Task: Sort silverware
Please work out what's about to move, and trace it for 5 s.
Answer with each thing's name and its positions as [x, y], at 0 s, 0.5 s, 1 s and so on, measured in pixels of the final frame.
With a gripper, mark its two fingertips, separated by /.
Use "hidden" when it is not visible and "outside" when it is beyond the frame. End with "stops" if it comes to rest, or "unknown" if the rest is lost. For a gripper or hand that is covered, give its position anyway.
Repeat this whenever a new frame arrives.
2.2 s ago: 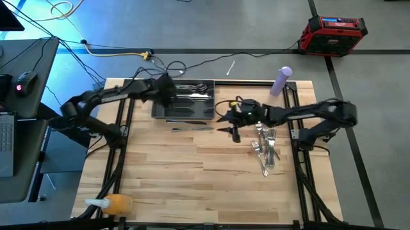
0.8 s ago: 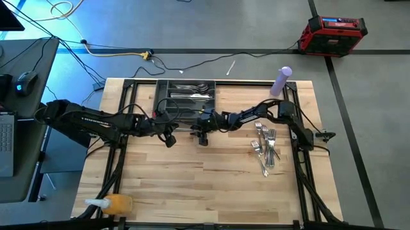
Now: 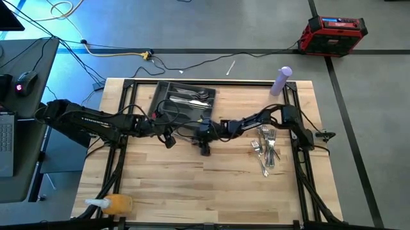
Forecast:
gray cutlery tray: [181, 105] [184, 100] [185, 101] [185, 103] [186, 104] [187, 102] stops
robot's right gripper: [192, 146]/[192, 141] [197, 127]/[198, 123] [190, 130]/[191, 125] [191, 128]/[191, 128] [194, 138]/[194, 138] [194, 125]/[194, 125] [192, 126]/[192, 126] [193, 119]/[193, 119] [189, 120]/[189, 120] [187, 127]/[187, 127] [182, 123]/[182, 123]

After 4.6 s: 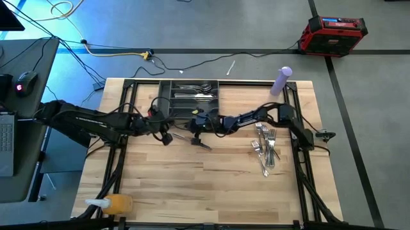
silver table knife: [192, 141] [193, 134] [194, 135] [194, 140] [194, 145] [194, 148] stops
silver table knife: [184, 123] [184, 123] [184, 124] [184, 125] [184, 130] [183, 139] stops
robot's left gripper: [175, 122]/[175, 122] [174, 121]/[174, 122] [174, 122]/[174, 122] [174, 122]/[174, 122] [174, 123]/[175, 123] [175, 124]/[176, 124] [172, 129]/[173, 130] stops
robot's right gripper: [185, 127]/[185, 127] [182, 123]/[182, 123] [185, 127]/[185, 127] [184, 140]/[184, 140] [180, 146]/[180, 146] [184, 145]/[184, 145] [191, 148]/[191, 148] [193, 151]/[191, 146] [195, 151]/[193, 146] [196, 155]/[196, 153] [195, 155]/[194, 149]

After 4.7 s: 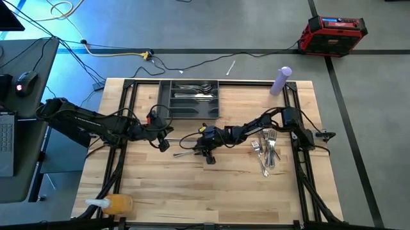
silver table knife: [195, 151] [194, 150] [194, 150] [192, 148] [191, 147] [190, 146] [191, 142] [191, 123] [188, 96] [194, 95] [195, 97]
robot's left gripper: [173, 128]/[174, 129] [174, 128]/[174, 129] [174, 128]/[174, 129] [175, 133]/[175, 134] [178, 138]/[179, 145] [183, 142]/[184, 150] [183, 146]/[183, 148] [185, 134]/[185, 134] [176, 97]/[176, 97] [181, 94]/[181, 95] [180, 86]/[181, 91]
robot's right gripper: [196, 155]/[195, 151] [193, 154]/[192, 149] [193, 153]/[193, 152] [193, 149]/[192, 148] [191, 147]/[191, 146] [192, 147]/[191, 146] [192, 146]/[191, 144] [213, 121]/[214, 113] [226, 113]/[228, 106] [225, 113]/[228, 107] [222, 122]/[223, 115]

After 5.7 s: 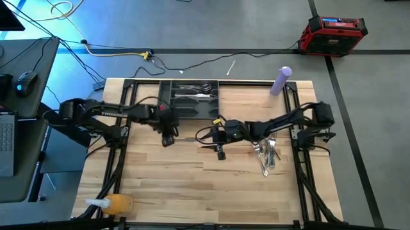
silver table knife: [183, 139] [185, 141] [192, 149] [191, 151] [191, 150] [191, 149] [190, 146] [188, 142] [188, 132] [192, 147] [196, 149]
robot's left gripper: [172, 131]/[173, 135] [174, 137]/[175, 138] [189, 147]/[189, 147] [179, 145]/[179, 146] [174, 147]/[174, 147] [172, 146]/[172, 146] [177, 141]/[179, 148] [179, 136]/[182, 144] [183, 125]/[185, 129] [187, 142]/[187, 142] [197, 145]/[198, 145]
robot's right gripper: [202, 146]/[200, 139] [198, 143]/[197, 137] [199, 149]/[198, 142] [187, 156]/[186, 149] [188, 152]/[187, 147] [189, 152]/[188, 152] [189, 143]/[189, 143] [191, 142]/[191, 141] [196, 128]/[196, 128] [202, 139]/[202, 139] [207, 130]/[207, 130]

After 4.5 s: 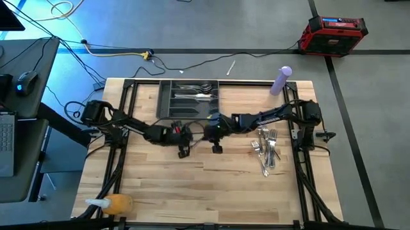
silver table knife: [192, 147] [196, 149] [200, 151] [199, 152] [196, 153] [194, 153] [193, 153] [195, 147] [197, 146] [197, 141] [195, 129]
robot's left gripper: [187, 142]/[187, 142] [197, 145]/[198, 145] [199, 154]/[199, 154] [188, 160]/[188, 160] [184, 170]/[184, 170] [178, 162]/[178, 162] [178, 155]/[178, 156] [184, 147]/[185, 155] [183, 149]/[184, 156] [183, 150]/[183, 152] [177, 113]/[177, 115]
robot's right gripper: [202, 139]/[202, 139] [207, 130]/[207, 130] [208, 129]/[208, 129] [202, 154]/[201, 153] [194, 160]/[190, 154] [191, 162]/[189, 158] [189, 155]/[189, 155] [188, 150]/[188, 149] [187, 150]/[187, 149] [190, 149]/[189, 144] [222, 113]/[222, 106]

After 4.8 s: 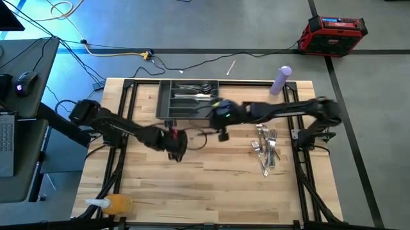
silver table knife: [195, 135] [195, 119] [195, 103] [194, 98] stops
silver fork: [259, 158] [259, 158] [259, 158] [259, 158] [259, 158] [259, 158] [243, 153] [230, 144] [225, 143] [224, 143] [227, 145]
robot's left gripper: [180, 135]/[181, 137] [174, 90]/[174, 92] [176, 88]/[175, 93] [186, 100]/[187, 105] [195, 142]/[196, 146] [200, 146]/[201, 150] [213, 149]/[213, 154] [223, 140]/[223, 148] [223, 140]/[224, 146] [223, 136]/[224, 142] [222, 142]/[223, 149]
robot's right gripper: [207, 126]/[206, 118] [231, 108]/[231, 102] [232, 109]/[233, 103] [245, 136]/[244, 131] [257, 159]/[259, 155] [256, 160]/[259, 157] [231, 152]/[231, 152] [222, 141]/[222, 141] [222, 141]/[222, 141] [222, 142]/[222, 142] [223, 144]/[223, 144]

